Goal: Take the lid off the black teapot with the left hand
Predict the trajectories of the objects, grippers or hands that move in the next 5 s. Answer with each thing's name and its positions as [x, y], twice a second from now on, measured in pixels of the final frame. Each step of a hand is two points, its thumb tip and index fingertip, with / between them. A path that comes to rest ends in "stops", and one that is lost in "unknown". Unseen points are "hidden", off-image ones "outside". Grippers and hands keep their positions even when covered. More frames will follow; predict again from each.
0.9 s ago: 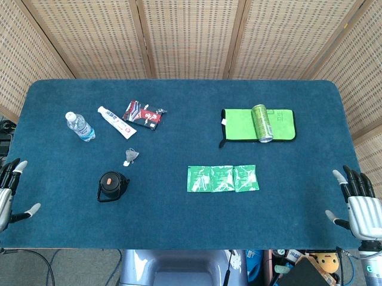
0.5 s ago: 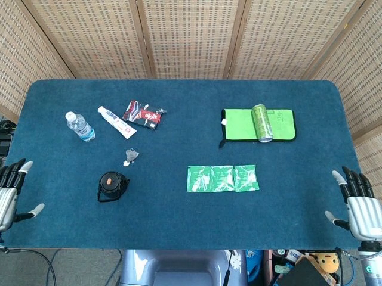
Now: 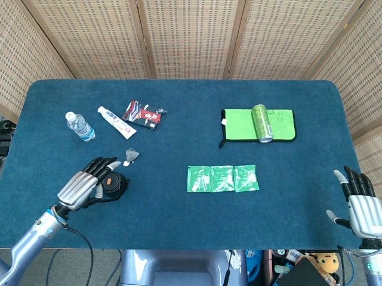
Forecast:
black teapot: [113, 186] [113, 186] [113, 186] [108, 185] [93, 178] [86, 175] stops
black teapot lid with orange knob: [110, 182] [110, 182] [110, 182] [106, 181] [92, 175] [85, 171] stops
left robot hand: [98, 196]/[120, 163] [126, 203]/[148, 182] [130, 208]/[152, 190] [116, 209]/[138, 193] [93, 200]/[113, 183] [79, 191]/[92, 167] [72, 173]/[81, 160] [79, 175]/[86, 168] [76, 174]/[79, 165] [80, 174]/[83, 166] [82, 174]/[84, 166]

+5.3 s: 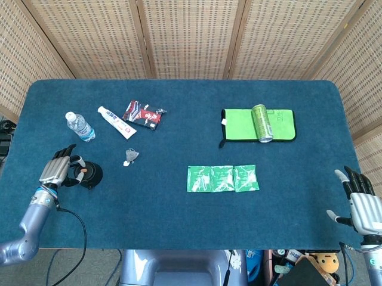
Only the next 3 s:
black teapot lid with orange knob: [85, 171] [85, 171] [85, 171] [85, 169] [90, 167] [111, 171] [123, 180]
left robot hand: [82, 173]/[84, 166] [82, 173]/[84, 167] [82, 173]/[84, 167] [83, 171]/[84, 166] [88, 169]/[89, 164] [109, 173]/[111, 168] [119, 179]/[121, 158]

